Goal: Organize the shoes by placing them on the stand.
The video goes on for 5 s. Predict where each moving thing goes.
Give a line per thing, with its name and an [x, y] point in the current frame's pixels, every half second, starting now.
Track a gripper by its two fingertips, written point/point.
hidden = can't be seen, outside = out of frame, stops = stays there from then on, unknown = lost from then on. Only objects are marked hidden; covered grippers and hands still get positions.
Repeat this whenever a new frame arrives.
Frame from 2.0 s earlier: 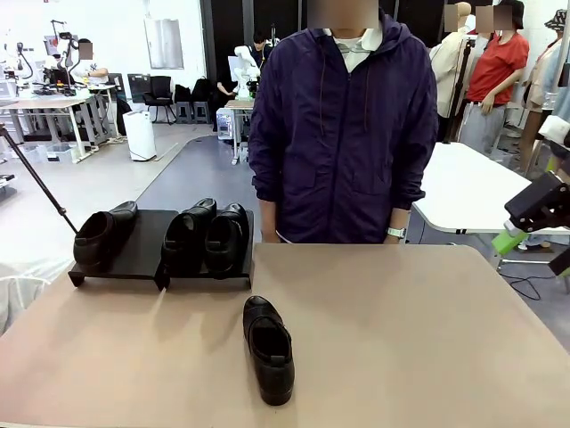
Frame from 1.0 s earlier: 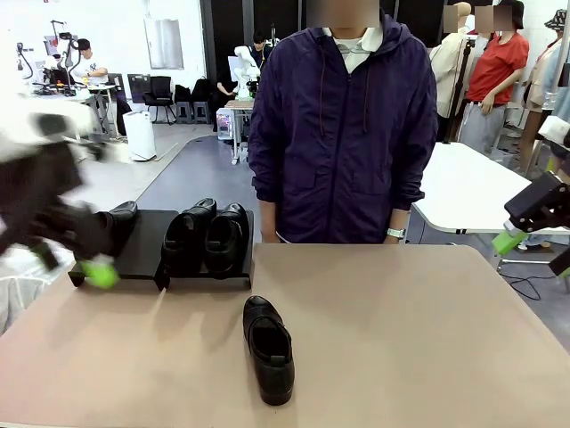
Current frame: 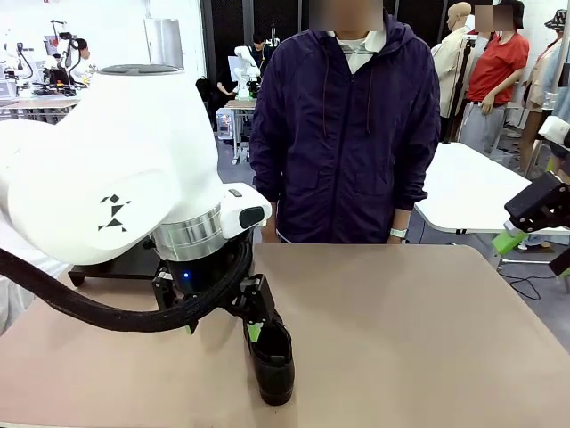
black leather shoe: [269, 350] [269, 350] [269, 350] [269, 350] [269, 350] [269, 350] [280, 341] [278, 280] [259, 259] [235, 235] [201, 213]
robot's left gripper: [254, 335]/[198, 327] [275, 336]/[223, 337] [268, 340]/[220, 345] [269, 343]/[224, 349] [262, 349]/[234, 353] [252, 350]/[248, 351] [258, 345]/[256, 345] [263, 276]/[261, 276] [228, 255]/[226, 255] [237, 256]/[235, 257] [166, 207]/[164, 208]

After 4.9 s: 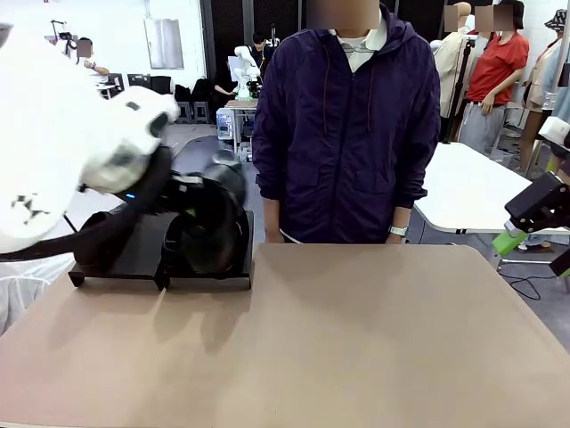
black leather shoe: [215, 212] [144, 216] [122, 218] [130, 227] [138, 228] [140, 224] [140, 220] [142, 222] [144, 219] [143, 221] [142, 224]
robot's left gripper: [187, 212]/[185, 212] [115, 215]/[113, 215] [96, 221]/[94, 222] [107, 230]/[106, 230] [122, 232]/[121, 232] [122, 227]/[120, 227] [121, 224]/[120, 224] [123, 228]/[122, 228] [125, 224]/[123, 224] [126, 224]/[125, 225] [119, 233]/[118, 233]

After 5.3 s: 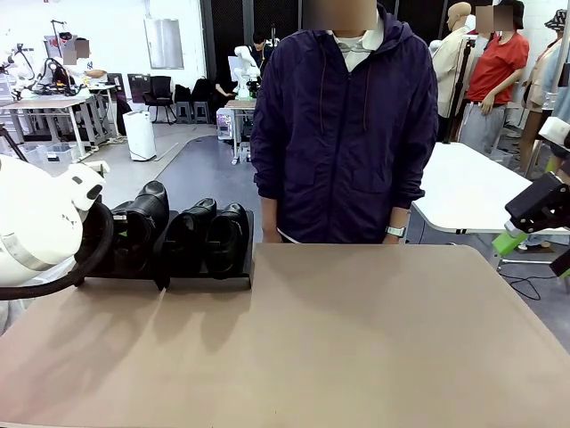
black leather shoe: [142, 226] [145, 224] [144, 225] [143, 231] [138, 243] stops
robot's left gripper: [122, 233]/[121, 233] [126, 231]/[124, 231] [124, 229]/[123, 230] [128, 231]/[123, 231] [134, 224]/[113, 228] [143, 218]/[111, 224] [104, 227]/[72, 227] [48, 162]/[17, 176] [20, 197]/outside [3, 250]/outside [16, 258]/outside

